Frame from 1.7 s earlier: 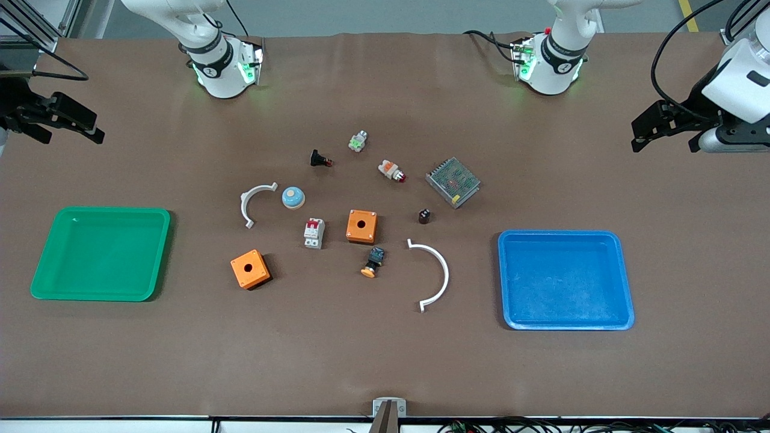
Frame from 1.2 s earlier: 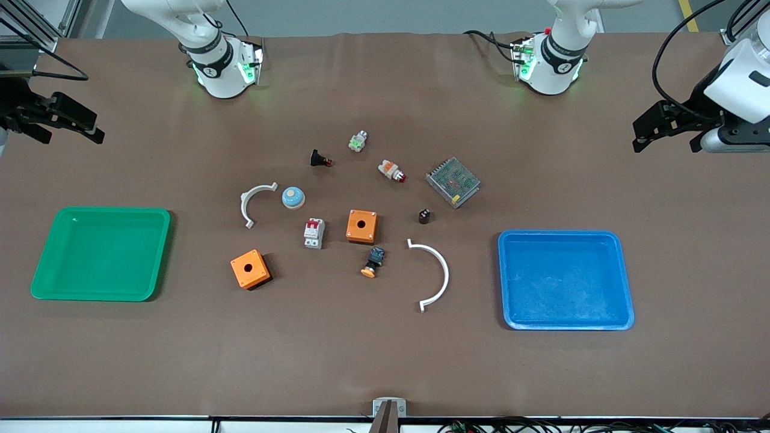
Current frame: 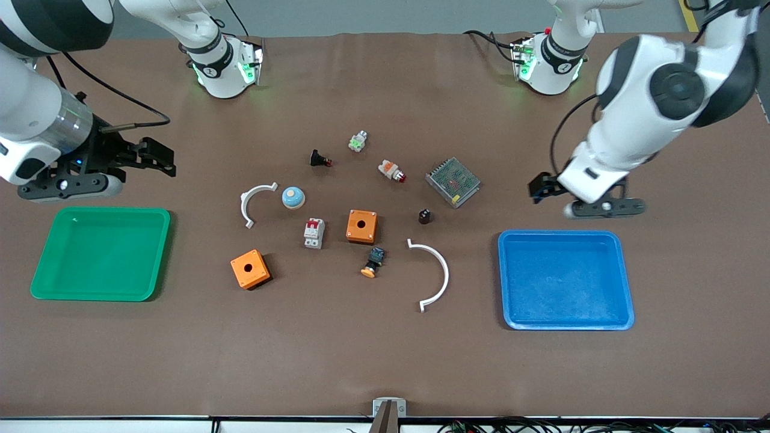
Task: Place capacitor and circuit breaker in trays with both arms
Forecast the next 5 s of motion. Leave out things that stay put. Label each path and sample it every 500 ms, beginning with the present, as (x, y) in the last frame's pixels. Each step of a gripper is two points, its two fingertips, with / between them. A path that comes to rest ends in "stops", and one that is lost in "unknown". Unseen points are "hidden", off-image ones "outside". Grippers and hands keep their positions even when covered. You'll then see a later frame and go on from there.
small black capacitor: (425, 216) hidden hidden hidden hidden hidden (453, 230) (507, 246) (560, 261) (564, 273) (564, 278)
white and red circuit breaker: (314, 233) (314, 233) (314, 233) (314, 233) (314, 233) (314, 233) (313, 233) (310, 233) (307, 232) (240, 226) (129, 239)
robot's left gripper: (537, 200)/(578, 199) (463, 211)/(498, 206) (422, 213)/(453, 205) (413, 215)/(434, 208) (416, 217)/(432, 212) (419, 221)/(430, 218) (454, 234)/(465, 229) (508, 256)/(518, 249) (559, 264)/(569, 259) (559, 273)/(568, 268) (562, 281)/(581, 271)
robot's right gripper: (126, 177)/(172, 172) (200, 197)/(242, 192) (265, 213)/(301, 211) (289, 218)/(322, 218) (292, 225)/(324, 226) (295, 233)/(326, 235) (295, 232)/(326, 233) (305, 234)/(318, 234) (300, 230)/(314, 231) (234, 225)/(249, 228) (115, 240)/(131, 241)

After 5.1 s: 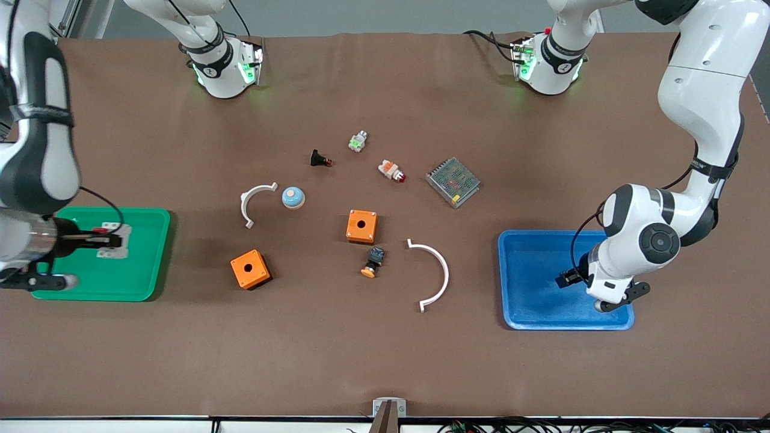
white and red circuit breaker: (113, 241) (94, 254) (87, 261) (97, 258) stops
robot's left gripper: (561, 282)/(584, 271) (573, 273)/(609, 261) (622, 241)/(670, 233) (667, 172)/(723, 169) (657, 145)/(711, 146) (656, 144)/(709, 145) (654, 147)/(705, 148) stops
robot's right gripper: (104, 241)/(120, 242) (67, 253)/(82, 253) (79, 265)/(93, 264) (90, 258)/(104, 258) (86, 258)/(107, 257) (60, 248)/(95, 247) (75, 227)/(115, 226) (84, 196)/(127, 198) (63, 185)/(109, 187) (55, 185)/(102, 187) (42, 184)/(91, 187)

